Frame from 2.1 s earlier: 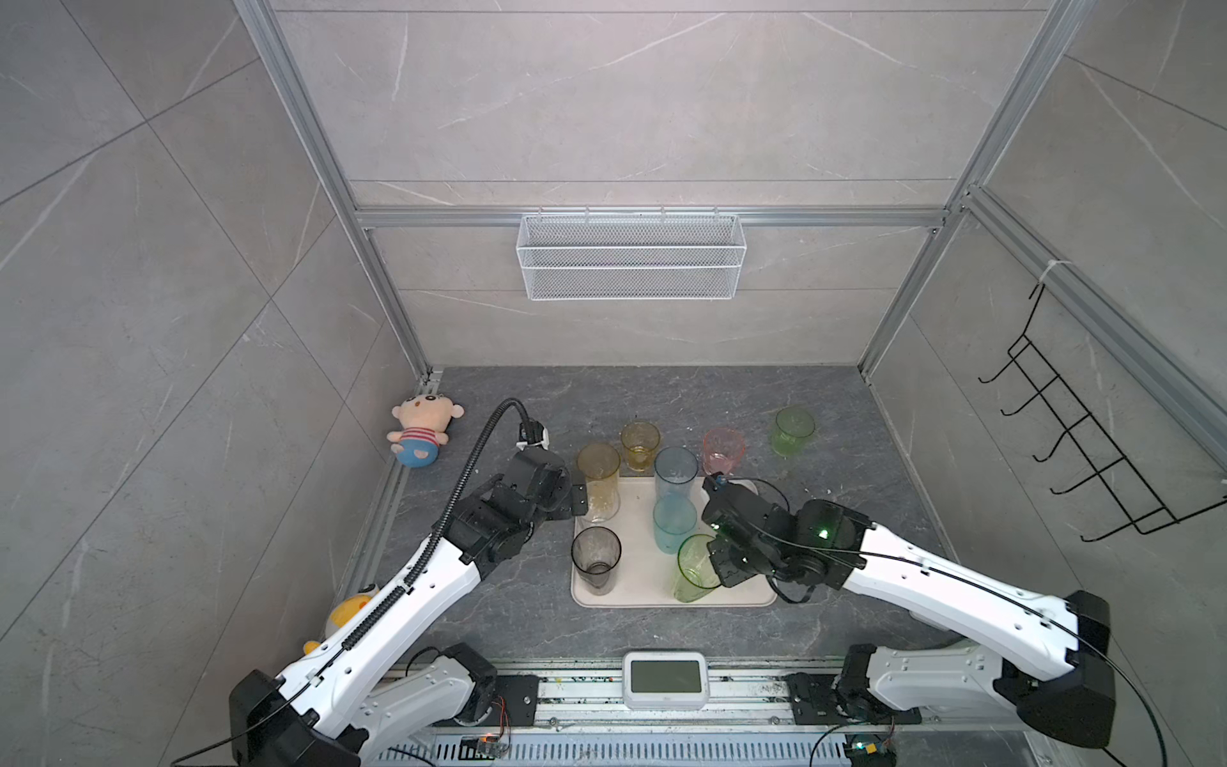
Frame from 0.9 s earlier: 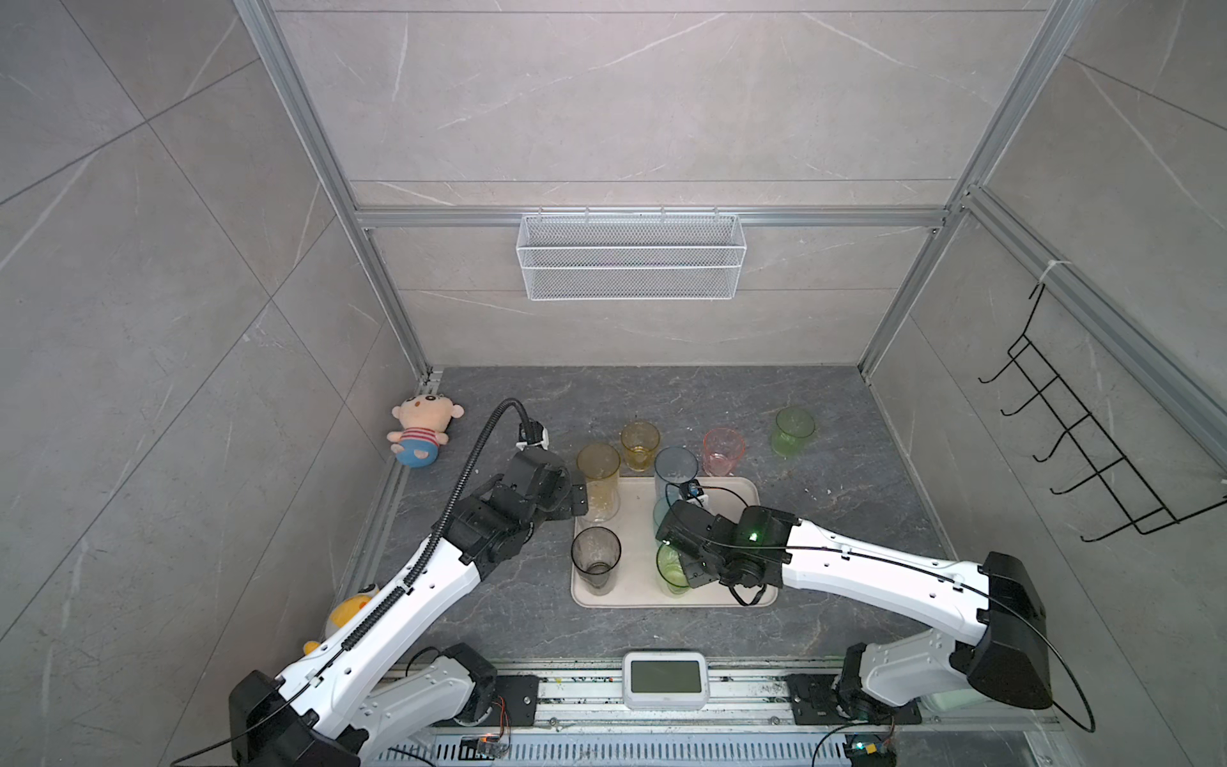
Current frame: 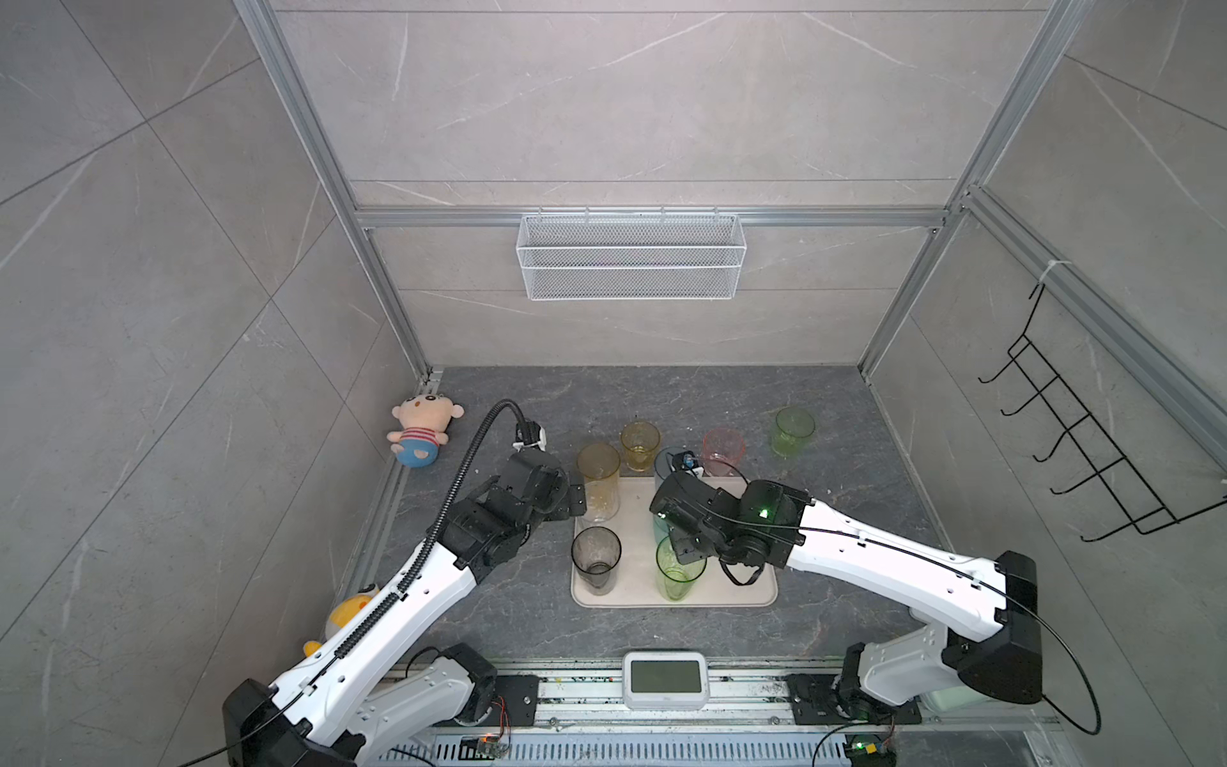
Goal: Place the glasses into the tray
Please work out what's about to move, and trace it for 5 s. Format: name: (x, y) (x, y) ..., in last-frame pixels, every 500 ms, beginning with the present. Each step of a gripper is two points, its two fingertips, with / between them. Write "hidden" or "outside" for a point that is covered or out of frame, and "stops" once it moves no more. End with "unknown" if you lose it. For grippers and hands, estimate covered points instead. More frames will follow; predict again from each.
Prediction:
short yellow glass: (640, 445) (640, 445) (640, 445) (640, 445) (640, 445) (640, 445) (640, 445) (640, 445) (637, 441) (644, 431) (678, 429)
robot's right gripper: (677, 531)/(700, 524) (650, 447)/(676, 438) (642, 396)/(666, 390) (638, 400)/(662, 395) (641, 420)/(666, 415) (644, 427)/(664, 423) (647, 429)/(661, 427) (651, 431)/(657, 430) (653, 431)/(654, 431) (664, 420)/(665, 420) (694, 396)/(696, 396)

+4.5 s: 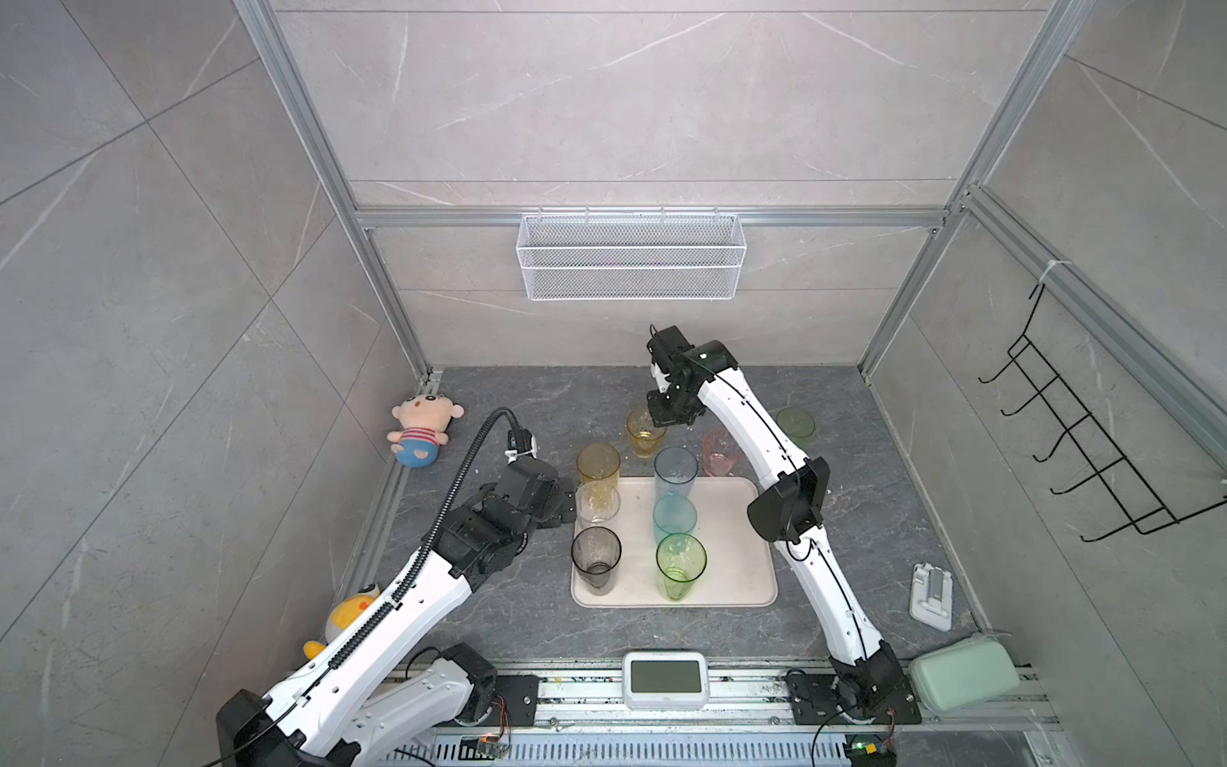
short yellow glass: (644, 431) (678, 429) (711, 426) (729, 460) (733, 493) stops
robot's right gripper: (664, 420)/(665, 420) (694, 396)/(695, 396) (734, 416)/(736, 416) (761, 451)/(763, 451) (755, 490)/(756, 490) (753, 492)/(754, 492) (748, 486)/(750, 486) (740, 485)/(754, 487) (737, 455)/(758, 457) (738, 425)/(762, 427) (737, 431)/(760, 434)

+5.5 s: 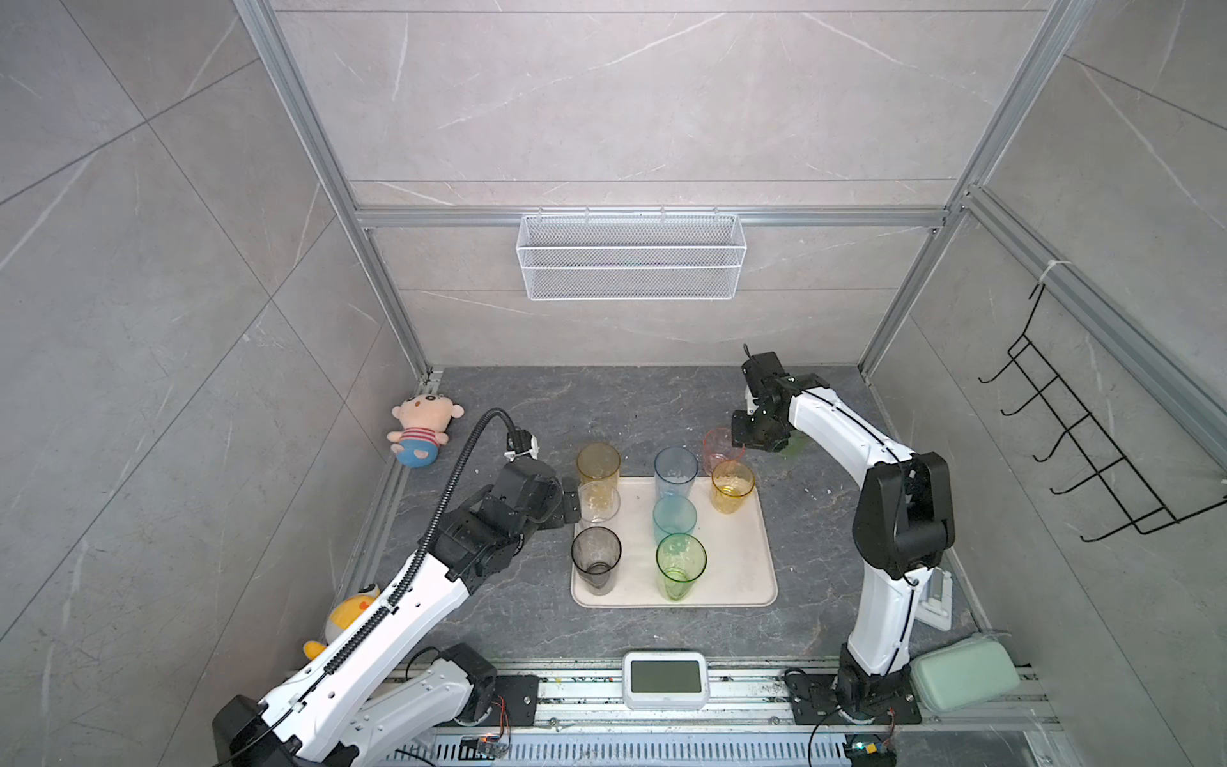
short pink glass: (721, 453) (721, 453) (719, 449) (720, 441) (736, 422) (746, 436) (751, 475) (756, 509) (748, 523) (741, 525) (736, 523)
robot's right gripper: (734, 443)/(757, 446) (731, 451)/(750, 453) (735, 450)/(739, 451) (736, 441)/(739, 441) (755, 421)/(757, 421) (771, 436)/(773, 436) (773, 473)/(776, 473) (775, 512)/(778, 512) (765, 525)/(768, 525) (761, 525)/(763, 525) (755, 524)/(758, 524)

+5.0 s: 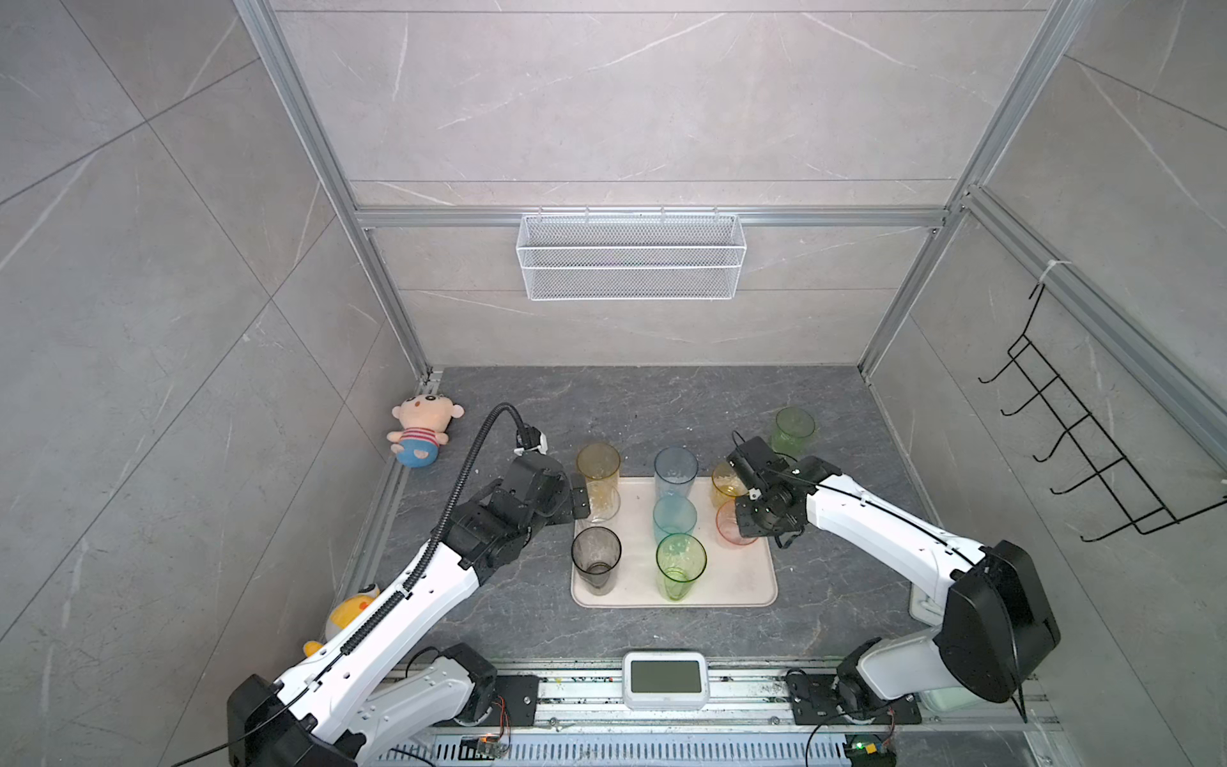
robot's right gripper: (755, 524)/(758, 524) (755, 525)/(758, 525) (747, 524)/(761, 524) (743, 504)/(763, 504) (746, 471)/(772, 471) (765, 439)/(796, 442) (775, 418)/(804, 424) (787, 411)/(814, 419) (790, 418)/(817, 427) stops

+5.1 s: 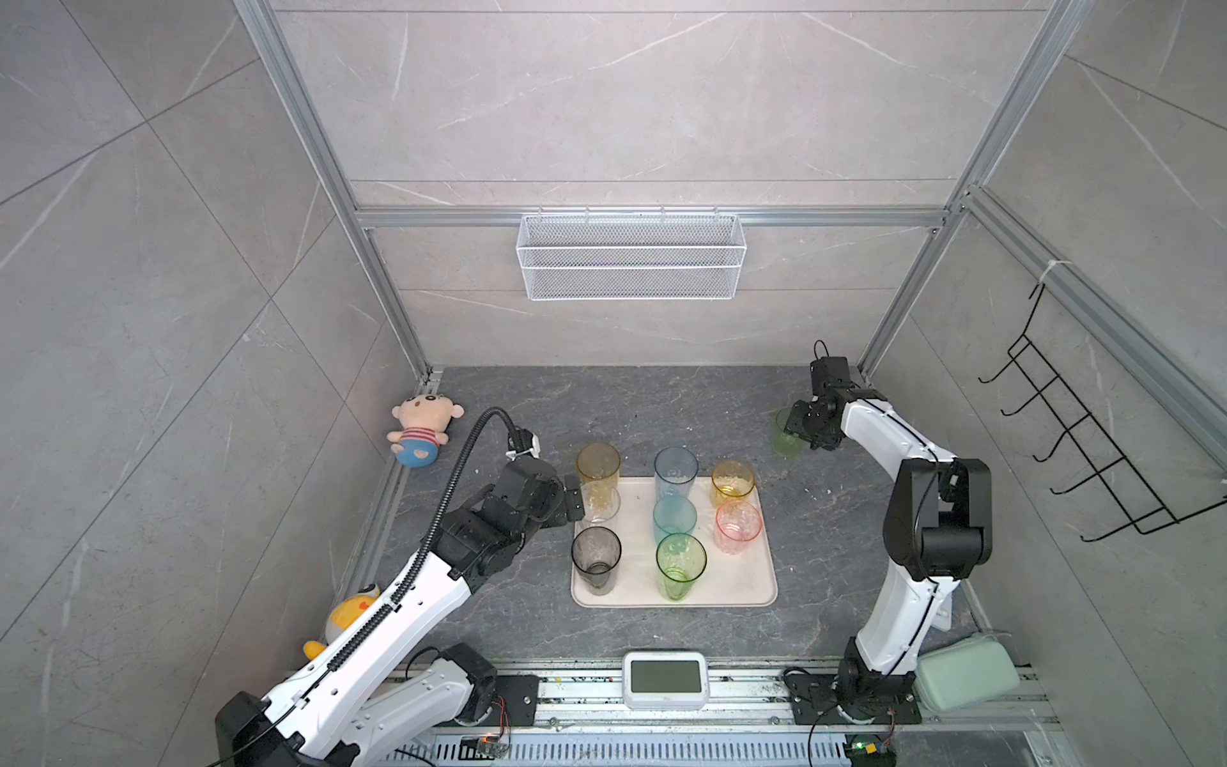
short green glass: (792, 431) (792, 431) (788, 433) (788, 431) (788, 435) (792, 458) (781, 503) (769, 544) (753, 571) (738, 578) (734, 576)
robot's right gripper: (791, 427)/(815, 437) (791, 432)/(809, 439) (792, 443)/(803, 447) (800, 442)/(802, 443) (806, 445)/(808, 446) (814, 465)/(816, 466) (802, 509)/(804, 510) (796, 546)/(798, 546) (777, 574)/(780, 574) (759, 583)/(761, 582) (755, 579)/(757, 579)

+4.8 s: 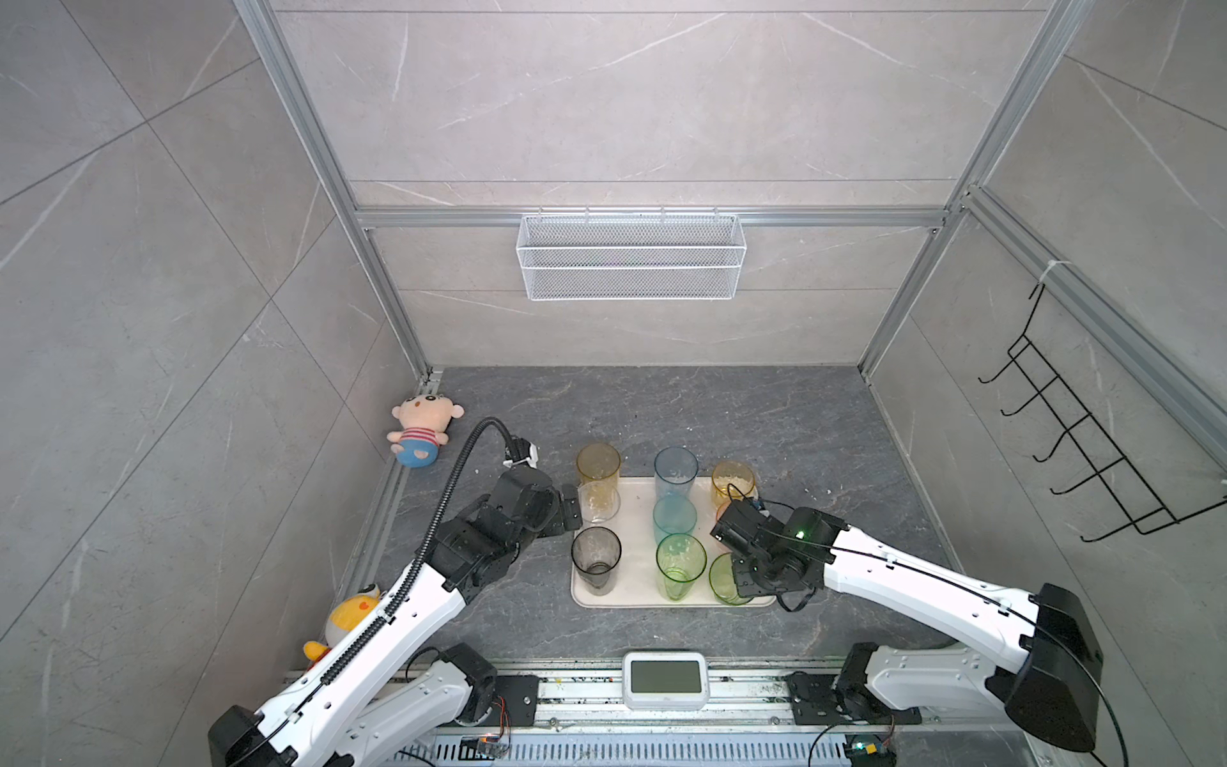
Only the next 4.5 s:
robot's left gripper: (525, 502)/(576, 493) (525, 502)/(576, 493) (525, 502)/(576, 493) (526, 503)/(576, 494) (526, 503)/(576, 494) (527, 501)/(577, 492) (530, 477)/(581, 469) (490, 438)/(545, 428) (429, 481)/(478, 459) (433, 495)/(480, 478)
robot's right gripper: (754, 578)/(756, 578) (759, 577)/(761, 577) (761, 575)/(764, 575) (763, 574)/(765, 574) (759, 577)/(774, 577) (751, 562)/(773, 562) (750, 524)/(777, 523) (763, 463)/(800, 462) (796, 462)/(839, 469) (808, 464)/(851, 476)

